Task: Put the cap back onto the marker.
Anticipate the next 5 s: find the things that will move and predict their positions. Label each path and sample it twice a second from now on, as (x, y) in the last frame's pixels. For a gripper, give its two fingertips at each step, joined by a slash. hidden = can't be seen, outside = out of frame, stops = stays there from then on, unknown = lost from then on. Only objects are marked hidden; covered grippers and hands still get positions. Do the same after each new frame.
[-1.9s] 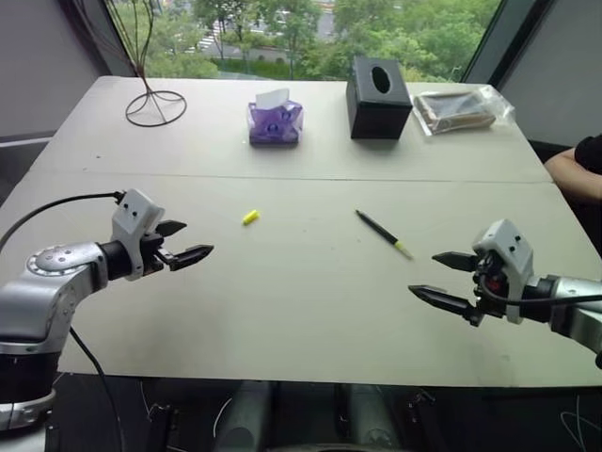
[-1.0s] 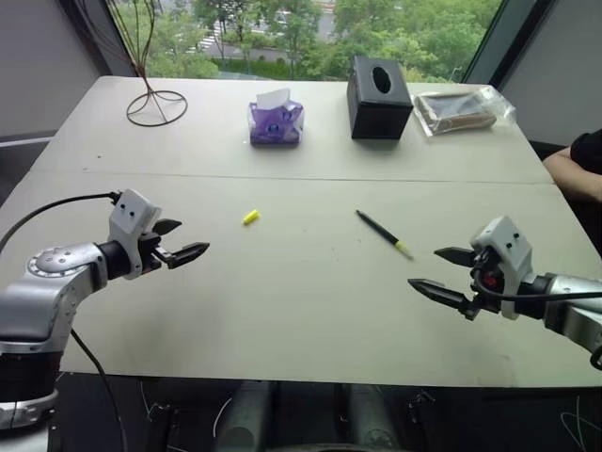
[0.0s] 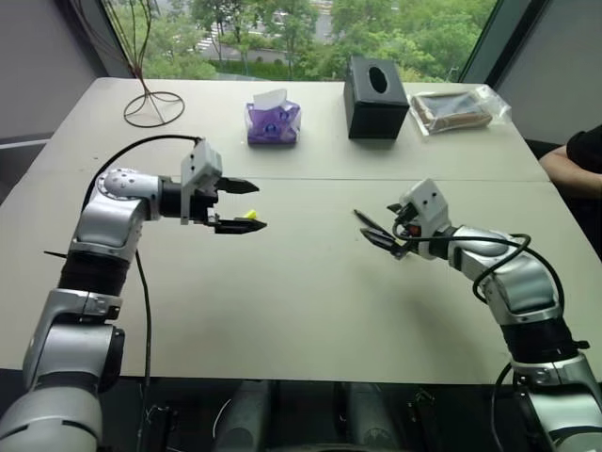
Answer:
yellow marker cap: (248, 218) (248, 218) (248, 218) (248, 218) (248, 218) (248, 218) (247, 218) (255, 209) (292, 196) (299, 202) (301, 198)
black and yellow marker: (384, 234) (380, 234) (376, 234) (378, 220) (368, 211) (366, 222) (369, 222) (385, 224) (373, 203) (367, 207) (362, 209)
left gripper: (260, 189)/(267, 225) (261, 197)/(270, 233) (262, 203)/(272, 239) (232, 186)/(250, 217) (229, 196)/(250, 221) (238, 206)/(258, 231) (250, 216)/(253, 221) (259, 205)/(262, 211) (298, 194)/(299, 202) (304, 200)/(305, 208) (306, 196)/(307, 204)
right gripper: (387, 207)/(359, 229) (374, 213)/(357, 227) (363, 218)/(357, 225) (363, 208)/(359, 213) (349, 202)/(346, 209) (346, 214)/(343, 221) (348, 214)/(345, 221) (363, 216)/(360, 223) (350, 196)/(348, 204) (344, 199)/(342, 208) (340, 202)/(339, 210)

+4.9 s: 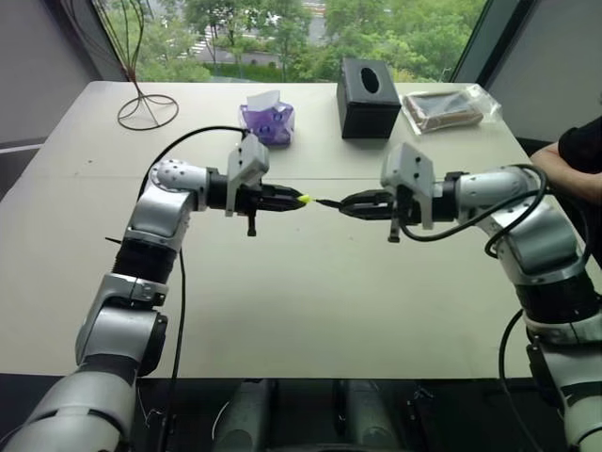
yellow marker cap: (300, 198) (302, 199) (305, 200) (305, 212) (306, 215) (306, 213) (304, 212) (303, 213) (305, 213) (305, 207) (303, 212)
black and yellow marker: (362, 209) (361, 210) (360, 210) (356, 219) (354, 222) (352, 219) (350, 218) (350, 219) (351, 219) (352, 215) (349, 219)
left gripper: (306, 196)/(307, 203) (307, 197)/(308, 205) (309, 198)/(309, 206) (310, 209)/(311, 218) (311, 212)/(312, 221) (310, 210)/(311, 219) (309, 209)/(310, 218) (309, 209)/(309, 218) (310, 210)/(310, 218) (310, 204)/(310, 213) (309, 208)/(309, 218)
right gripper: (340, 202)/(339, 210) (340, 202)/(338, 210) (340, 202)/(338, 211) (335, 212)/(334, 220) (334, 214)/(332, 223) (331, 212)/(329, 221) stops

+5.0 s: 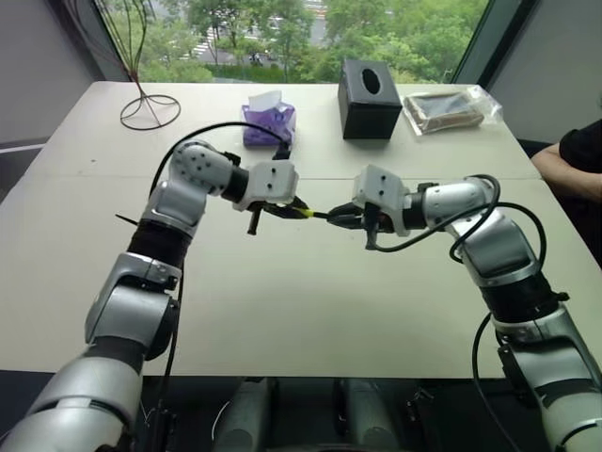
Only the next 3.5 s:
yellow marker cap: (303, 212) (305, 208) (307, 206) (307, 198) (311, 194) (331, 196) (384, 193) (400, 199)
black and yellow marker: (349, 219) (351, 216) (353, 213) (352, 205) (355, 202) (373, 205) (409, 214) (415, 230)
left gripper: (309, 208)/(309, 218) (311, 205)/(310, 214) (312, 202)/(312, 211) (313, 194)/(313, 203) (321, 191)/(320, 211) (325, 180)/(323, 218) (274, 180)/(293, 209) (239, 201)/(273, 214)
right gripper: (328, 212)/(326, 220) (330, 209)/(328, 217) (332, 206)/(330, 214) (331, 197)/(329, 206) (333, 194)/(331, 202) (353, 197)/(351, 204) (400, 203)/(395, 208) (409, 213)/(402, 216)

